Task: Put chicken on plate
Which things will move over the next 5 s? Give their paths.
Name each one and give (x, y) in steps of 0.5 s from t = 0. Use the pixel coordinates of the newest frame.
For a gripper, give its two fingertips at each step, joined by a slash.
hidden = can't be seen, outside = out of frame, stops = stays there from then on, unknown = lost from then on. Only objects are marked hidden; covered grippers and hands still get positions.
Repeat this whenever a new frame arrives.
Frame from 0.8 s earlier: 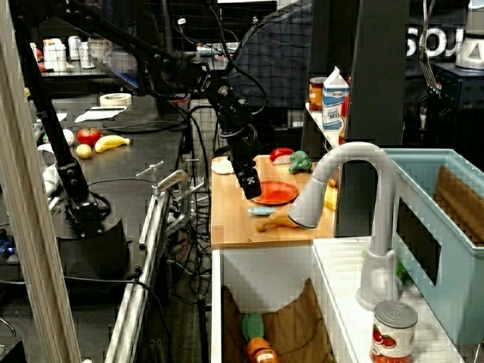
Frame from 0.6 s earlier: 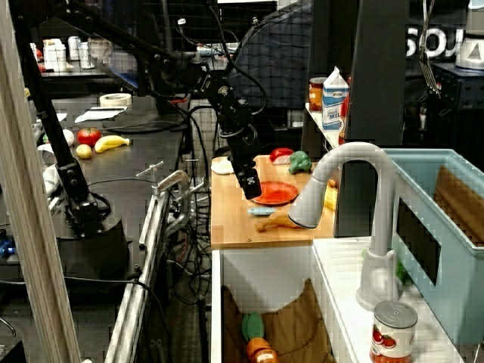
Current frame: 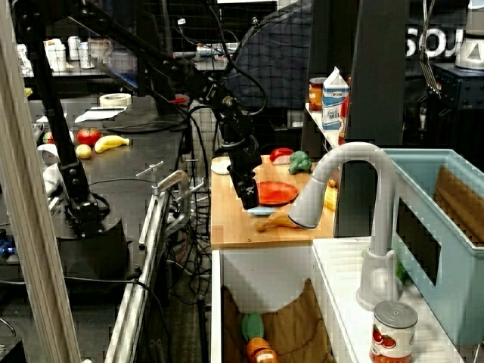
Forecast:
toy chicken drumstick: (281, 219) (281, 219) (281, 219) (281, 219) (281, 219) (281, 219) (281, 219) (280, 218) (278, 219) (276, 192) (275, 179)
black robot gripper: (252, 208)/(246, 194) (258, 218)/(251, 204) (248, 227)/(243, 213) (255, 230)/(249, 215) (260, 232)/(254, 217) (264, 233)/(257, 218) (267, 233)/(260, 218) (268, 232)/(262, 220) (265, 231)/(262, 224) (264, 204)/(260, 197) (262, 192)/(259, 185)

